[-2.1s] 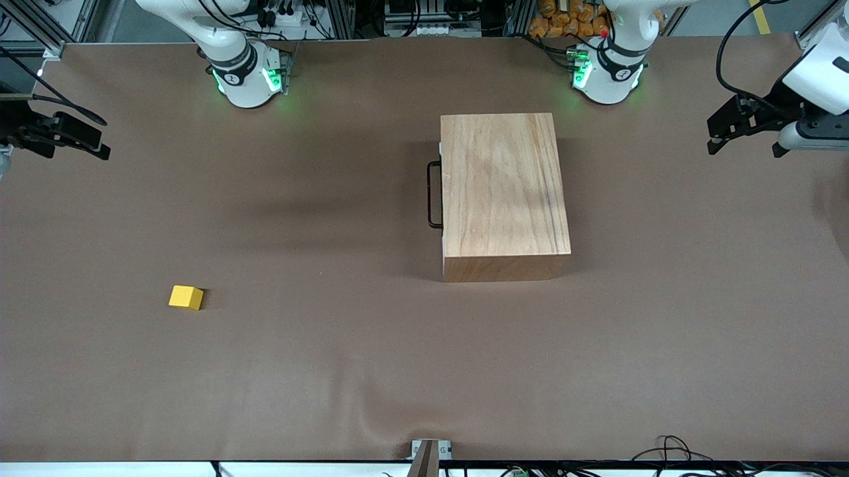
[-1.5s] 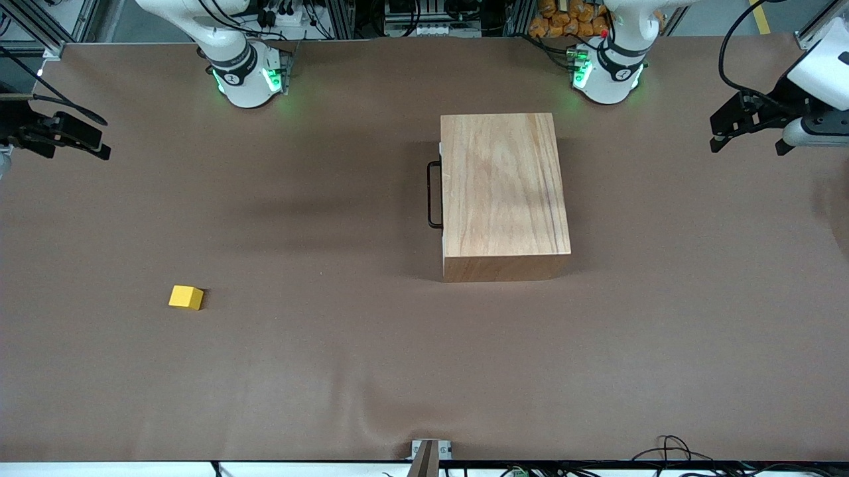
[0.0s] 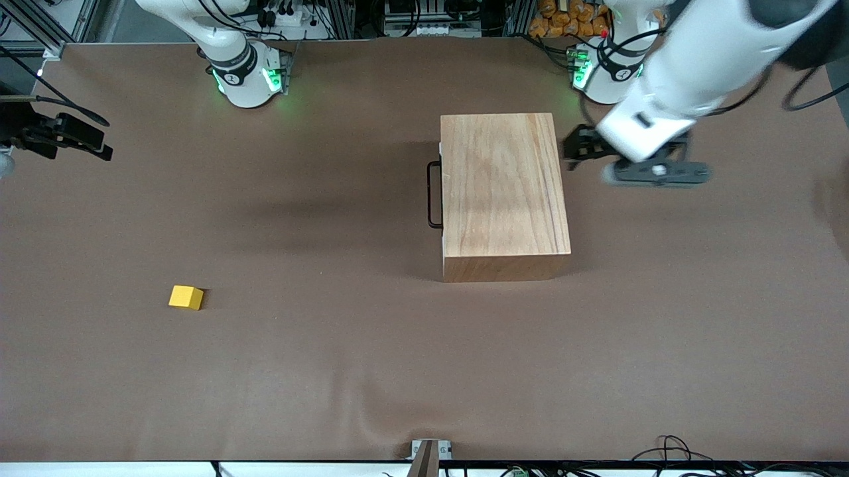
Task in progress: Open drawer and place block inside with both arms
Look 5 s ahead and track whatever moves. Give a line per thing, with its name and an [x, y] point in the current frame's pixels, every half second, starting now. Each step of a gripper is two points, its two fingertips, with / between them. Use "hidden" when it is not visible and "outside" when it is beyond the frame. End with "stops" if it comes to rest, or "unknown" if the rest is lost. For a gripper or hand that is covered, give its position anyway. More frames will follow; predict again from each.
robot's left gripper: [570, 166]/[622, 167] [436, 169]/[483, 165] [386, 183]/[427, 181] [387, 189]/[424, 187] [390, 190]/[426, 188] [392, 185]/[426, 183] [394, 188]/[427, 187] [397, 190]/[429, 188] [398, 191]/[431, 189] [399, 193]/[431, 191] [392, 193]/[425, 192]
robot's right gripper: [58, 154]/[109, 155] [61, 158]/[111, 159] [72, 168]/[121, 169] [76, 179]/[123, 181] [75, 188]/[122, 191] [66, 178]/[114, 181] stops

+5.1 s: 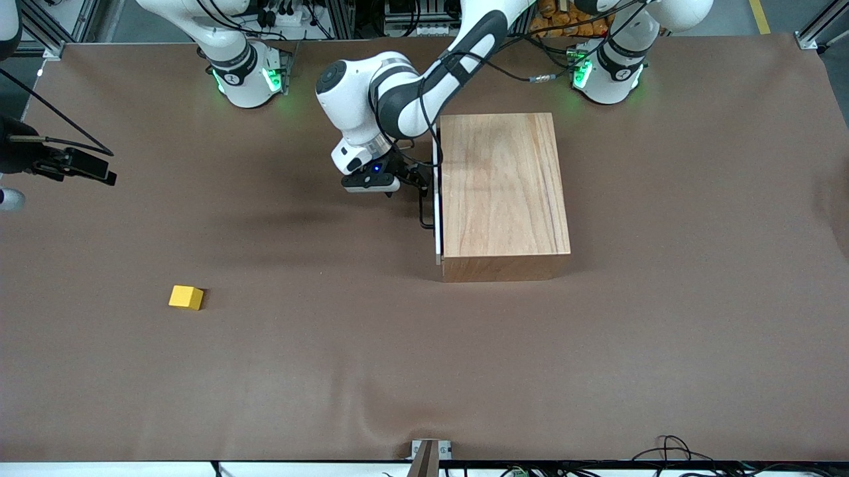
wooden drawer with black handle: [492, 197] [483, 197] [471, 197] [461, 197] [456, 197] [445, 197] [442, 197] [435, 197] stops
robot's left gripper: [391, 193]/[423, 192] [379, 193]/[412, 194] [367, 191]/[400, 194] [358, 185]/[391, 190] [355, 180]/[388, 186] [345, 170]/[378, 175] [342, 169]/[376, 174] [332, 167]/[366, 174] [314, 159]/[350, 168] [339, 162]/[384, 165] [462, 177]/[514, 166]
robot's right gripper: [66, 176]/[113, 180] [66, 176]/[113, 180] [66, 177]/[113, 180] [72, 194]/[118, 197] [94, 216]/[137, 220] [112, 247]/[151, 251] [137, 273]/[174, 277] [163, 284]/[196, 288] [170, 300]/[204, 298] [171, 300]/[205, 298] [179, 300]/[202, 298]

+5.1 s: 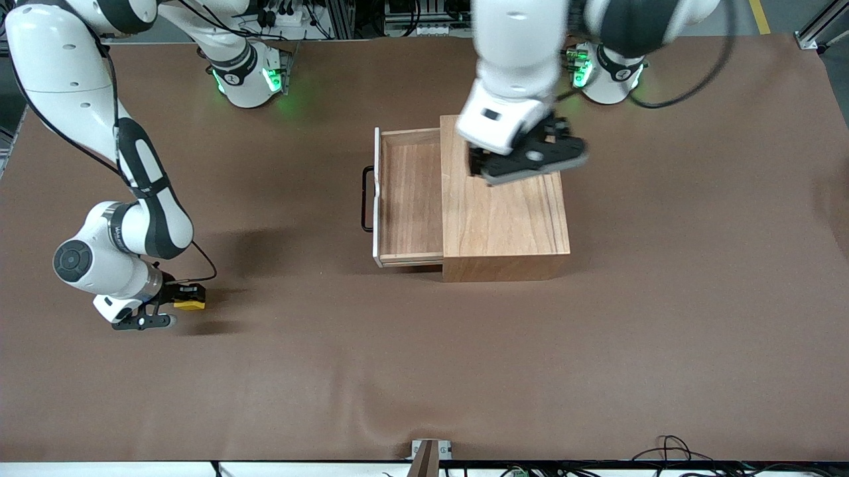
yellow block: [188, 298] [165, 266] [156, 235] [214, 213] [307, 205] [383, 203] [398, 203] [407, 203] stops
robot's left gripper: [489, 182]/[542, 169] [633, 180]/[695, 167] [680, 163]/[739, 151] [692, 161]/[748, 154] [688, 139]/[743, 136] [699, 135]/[754, 133] stops
robot's right gripper: [181, 300]/[201, 298] [167, 284]/[188, 282] [134, 229]/[159, 224] [194, 218]/[217, 212] [306, 206]/[332, 203] [374, 199]/[398, 201] [395, 202]/[418, 203] [401, 206]/[423, 207] [391, 205]/[428, 208] [381, 199]/[420, 205] [337, 201]/[378, 208]

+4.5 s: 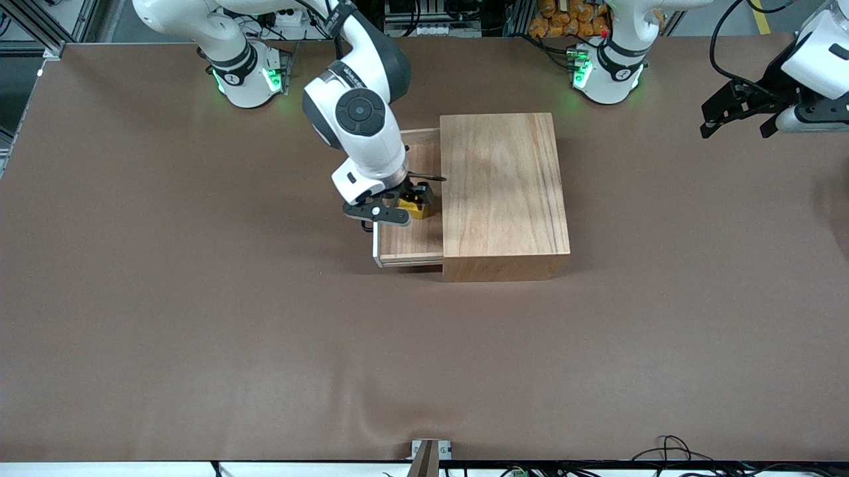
robot's right gripper: [380, 199]/[419, 205] [333, 201]/[375, 208] [240, 206]/[284, 207] [133, 211]/[177, 210] [77, 176]/[125, 173] [64, 161]/[115, 159] [62, 161]/[113, 159] [58, 163]/[110, 160] [55, 164]/[107, 163] [57, 166]/[109, 164] [63, 168]/[116, 165]

